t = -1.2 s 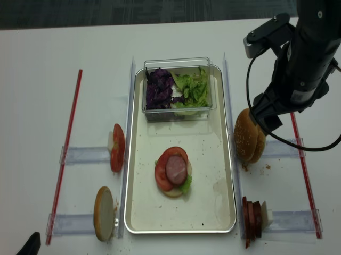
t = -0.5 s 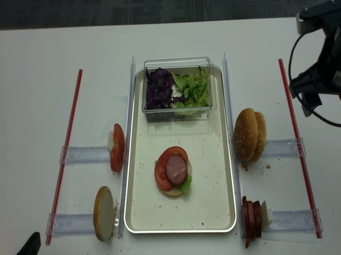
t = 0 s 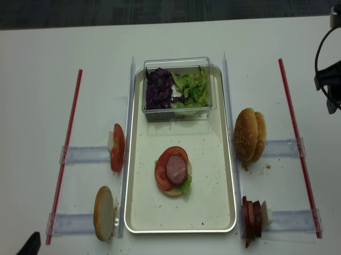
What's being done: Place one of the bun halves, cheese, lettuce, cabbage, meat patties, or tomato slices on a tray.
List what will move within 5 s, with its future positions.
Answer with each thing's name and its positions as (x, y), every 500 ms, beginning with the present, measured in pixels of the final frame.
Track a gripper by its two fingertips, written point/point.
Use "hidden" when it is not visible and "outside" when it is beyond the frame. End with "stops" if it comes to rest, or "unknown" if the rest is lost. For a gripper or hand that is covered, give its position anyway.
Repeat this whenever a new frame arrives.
right gripper: (331, 113)/(329, 110) (334, 102)/(331, 99) outside outside outside outside outside outside outside outside outside

